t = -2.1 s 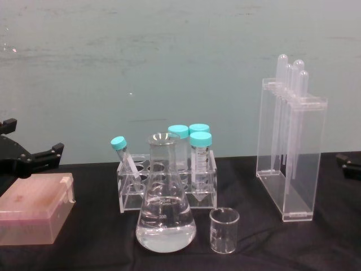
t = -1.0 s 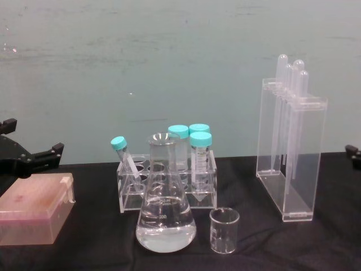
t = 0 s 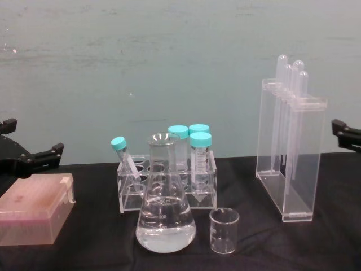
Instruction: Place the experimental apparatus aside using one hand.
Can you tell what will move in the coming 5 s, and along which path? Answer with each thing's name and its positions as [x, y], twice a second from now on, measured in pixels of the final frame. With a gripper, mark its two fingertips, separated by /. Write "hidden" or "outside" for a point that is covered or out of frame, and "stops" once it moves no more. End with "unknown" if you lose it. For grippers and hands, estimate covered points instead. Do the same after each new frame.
robot's right gripper: [337, 126]/outside [309, 111]/[360, 90] [295, 100]/[349, 83] [289, 90]/[342, 77] [284, 93]/[336, 81] [280, 93]/[331, 83] [274, 99]/[323, 89] [270, 97]/[318, 88] [268, 98]/[316, 89] [266, 100]/[313, 93] [266, 100]/[313, 92]

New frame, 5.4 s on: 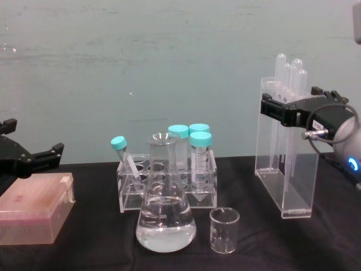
clear acrylic rack with droppers: [289, 142] [285, 142] [282, 142] [282, 142] [284, 139] [296, 134] [314, 129] [331, 125] [345, 123] [352, 123] [356, 124]
robot's right gripper: [266, 99]/[313, 92] [266, 99]/[313, 92] [274, 98]/[305, 93] [275, 97]/[304, 93] [276, 94]/[305, 89] [282, 88]/[311, 83] [305, 83]/[334, 78] [328, 79]/[358, 75] [351, 77]/outside outside outside

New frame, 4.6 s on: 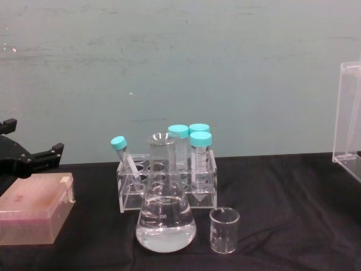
clear acrylic rack with droppers: [353, 123] [356, 125] [358, 128] [358, 130] [358, 133] [358, 138] stops

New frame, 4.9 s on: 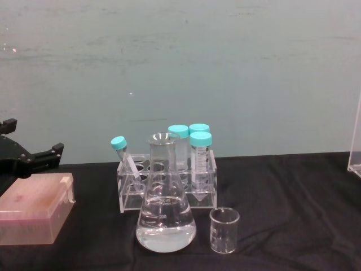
robot's right gripper: outside outside [360, 33]/outside [304, 60]/[343, 39] [267, 108]/[298, 83] [245, 150]/[268, 123] [227, 181]/[246, 150] [214, 198]/[231, 167] [208, 210]/[224, 177] [208, 220]/[223, 186] [208, 230]/[222, 196]

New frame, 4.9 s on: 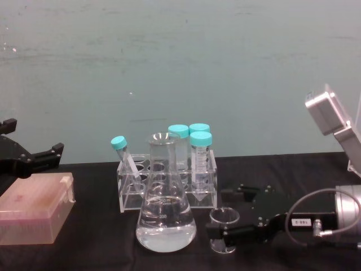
small glass beaker: [224, 230] [224, 230] [224, 230] [224, 230] [224, 230] [224, 230] [223, 231] [228, 217] [232, 203] [240, 188] [265, 166]
robot's right gripper: [208, 229]/[223, 195] [208, 234]/[221, 200] [206, 237]/[219, 203] [207, 237]/[220, 202] [207, 236]/[220, 202] [207, 236]/[220, 202] [209, 228]/[216, 209] [209, 228]/[216, 209] [213, 207]/[222, 190] [225, 185]/[236, 168] [252, 146]/[267, 133]

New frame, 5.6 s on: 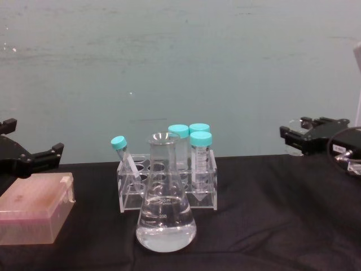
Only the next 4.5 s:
small glass beaker: [297, 137] [307, 136] [314, 135] [322, 137] [330, 146] [337, 154] [336, 155] [338, 157] [339, 161] [339, 165]
robot's right gripper: [283, 130]/[302, 122] [297, 128]/[317, 121] [300, 127]/[321, 119] [311, 129]/[332, 123] [323, 139]/[344, 134] [325, 145]/[346, 139] [324, 146]/[346, 140] [326, 148]/[348, 143] [327, 153]/[348, 148] [326, 157]/[347, 151]

